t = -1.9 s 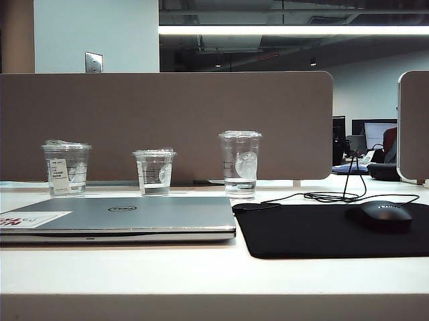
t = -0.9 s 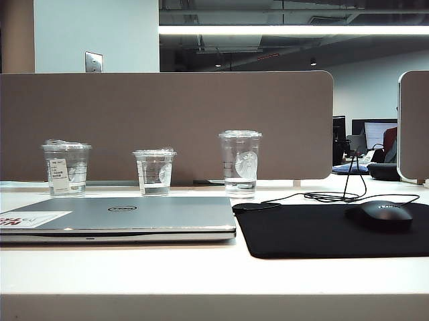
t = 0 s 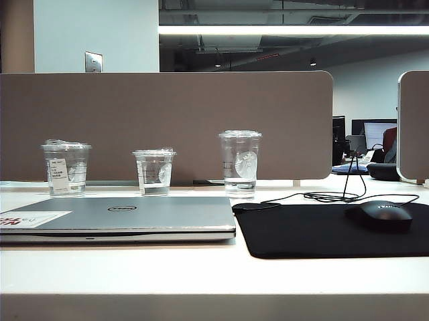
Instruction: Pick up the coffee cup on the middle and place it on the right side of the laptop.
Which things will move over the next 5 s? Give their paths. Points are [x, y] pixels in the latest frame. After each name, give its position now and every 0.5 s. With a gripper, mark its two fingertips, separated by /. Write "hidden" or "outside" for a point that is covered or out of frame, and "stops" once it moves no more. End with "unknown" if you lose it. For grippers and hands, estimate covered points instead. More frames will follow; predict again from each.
small clear lidded plastic coffee cup: [155, 172] [155, 172] [155, 172] [155, 172] [155, 172] [155, 172] [155, 172] [156, 171] [159, 160] [173, 129] [208, 98]
robot's left gripper: outside [65, 49]/[67, 48] [79, 101]/[123, 97] [108, 152]/[148, 150] [125, 163]/[162, 163] [133, 175]/[169, 175] [138, 173]/[173, 173] [144, 173]/[170, 174] [145, 172]/[169, 173] [160, 128]/[183, 126] [194, 85]/[210, 73]
robot's right gripper: outside [357, 16]/[357, 16] [335, 13]/[335, 13] [323, 34]/[323, 34] [318, 63]/[318, 63] [319, 72]/[319, 72] [322, 75]/[322, 75] [323, 78]/[323, 78] [323, 79]/[323, 79] [324, 78]/[324, 78] [327, 58]/[327, 58]

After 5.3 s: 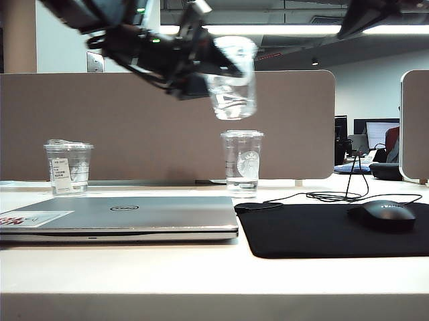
small clear lidded plastic coffee cup: [231, 78] [292, 111] [299, 158] [295, 181] stops
robot's left gripper: [230, 89]/[246, 71] [293, 109]/[320, 100] [280, 171]/[314, 170] [279, 184]/[326, 179] [275, 200]/[327, 197] [247, 193]/[298, 195] [220, 93]/[234, 90] outside outside [25, 48]/[27, 47] [26, 107]/[28, 107]
robot's right gripper: [342, 38]/[342, 38] [361, 25]/[361, 25] [370, 15]/[370, 15] [371, 17]/[371, 17] [373, 17]/[373, 17] [376, 12]/[376, 12] outside outside outside outside outside

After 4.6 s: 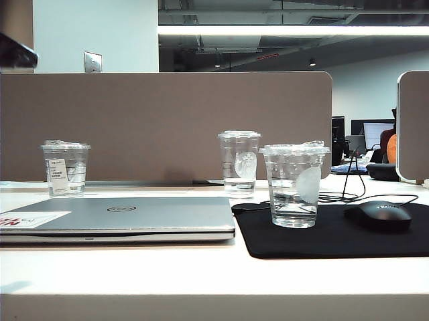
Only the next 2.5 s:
robot's left gripper: [32, 61]/[34, 60] [20, 113]/[22, 113] outside outside outside outside

